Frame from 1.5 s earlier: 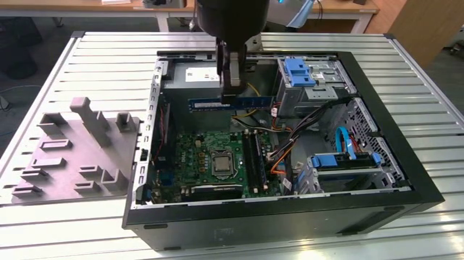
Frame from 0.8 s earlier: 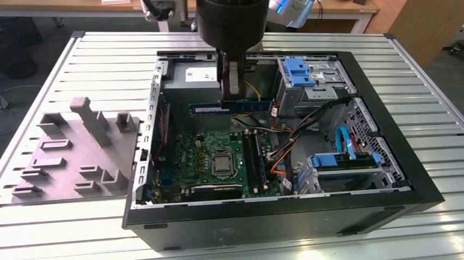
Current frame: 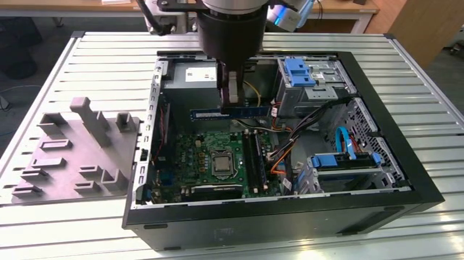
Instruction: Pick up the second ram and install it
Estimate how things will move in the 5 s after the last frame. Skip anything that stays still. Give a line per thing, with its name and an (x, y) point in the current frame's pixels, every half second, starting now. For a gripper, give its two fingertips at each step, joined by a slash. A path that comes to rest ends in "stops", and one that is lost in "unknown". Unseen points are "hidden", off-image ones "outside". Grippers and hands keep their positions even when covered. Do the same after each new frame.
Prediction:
blue RAM stick: (230, 113) (229, 116) (229, 119) (228, 122) stops
gripper: (228, 117)/(228, 118) (228, 120)/(228, 121) (228, 123)/(228, 123) (227, 126)/(227, 126) stops

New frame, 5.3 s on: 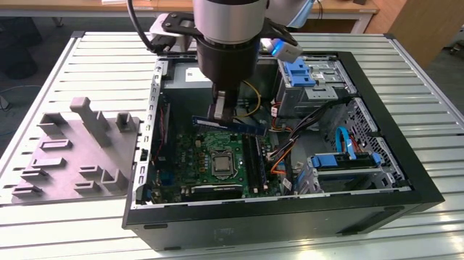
blue RAM stick: (229, 126) (230, 127) (230, 128) (230, 129) (230, 130) (230, 131) (230, 132) (230, 133) stops

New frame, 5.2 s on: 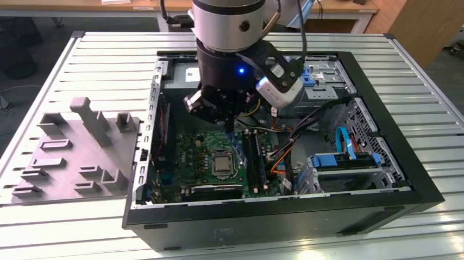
blue RAM stick: (229, 136) (229, 136) (228, 136) (228, 137) (228, 137) (230, 137) (233, 137) (237, 137) (241, 137) (249, 138) (253, 139)
gripper: (229, 134)/(229, 134) (230, 134)/(229, 135) (230, 135)/(229, 135) (230, 136)/(229, 136) (230, 136)/(229, 136) (230, 136)/(229, 136) (231, 136)/(230, 136) (235, 136)/(235, 136) (241, 136)/(241, 136) (248, 137)/(248, 137) (253, 137)/(253, 137)

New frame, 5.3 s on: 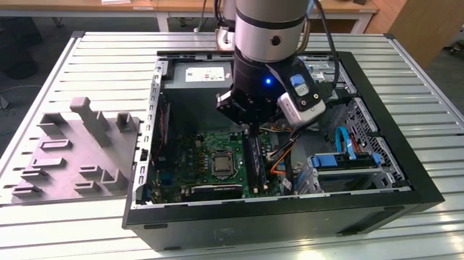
blue RAM stick: (254, 139) (254, 141) (254, 143) (255, 145) (257, 147) (256, 148) (256, 150) (255, 151) stops
gripper: (254, 138)/(254, 138) (254, 140)/(254, 140) (255, 142)/(254, 142) (257, 143)/(256, 143) (257, 144)/(256, 145) (257, 147)/(256, 147) (256, 149)/(256, 149) (256, 151)/(255, 151) stops

